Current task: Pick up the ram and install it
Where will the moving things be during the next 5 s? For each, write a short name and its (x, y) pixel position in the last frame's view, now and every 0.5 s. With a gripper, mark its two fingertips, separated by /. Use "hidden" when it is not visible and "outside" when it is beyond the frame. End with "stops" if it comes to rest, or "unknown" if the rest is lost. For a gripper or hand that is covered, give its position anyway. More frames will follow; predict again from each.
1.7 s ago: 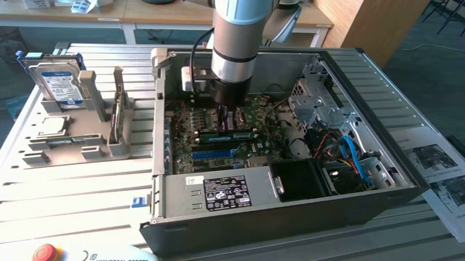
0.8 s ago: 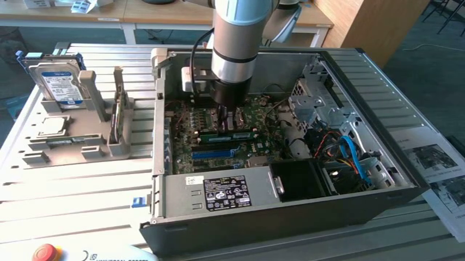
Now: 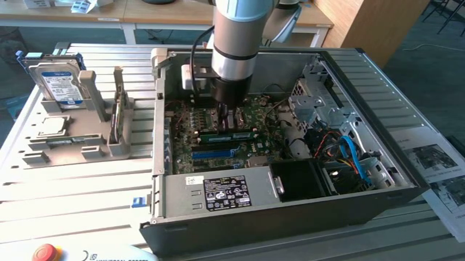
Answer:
gripper: (221, 134)/(221, 134) (221, 133)/(221, 133) (221, 131)/(221, 131) (221, 129)/(221, 129) (222, 127)/(222, 128) (222, 126)/(222, 126) (222, 124)/(222, 124) (222, 122)/(222, 123) (222, 121)/(222, 121) stops

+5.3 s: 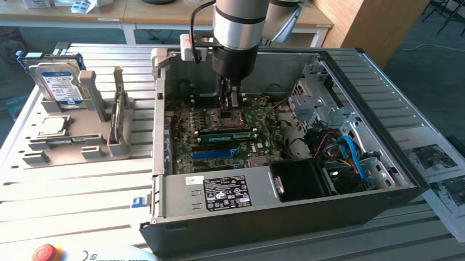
gripper: (223, 117)/(223, 117) (223, 117)/(223, 117) (223, 117)/(223, 117) (226, 116)/(226, 117) (229, 116)/(229, 116) (232, 116)/(232, 116) (233, 116)/(233, 116) (233, 115)/(233, 116) (234, 112)/(234, 113) (234, 109)/(234, 109) (235, 106)/(235, 106)

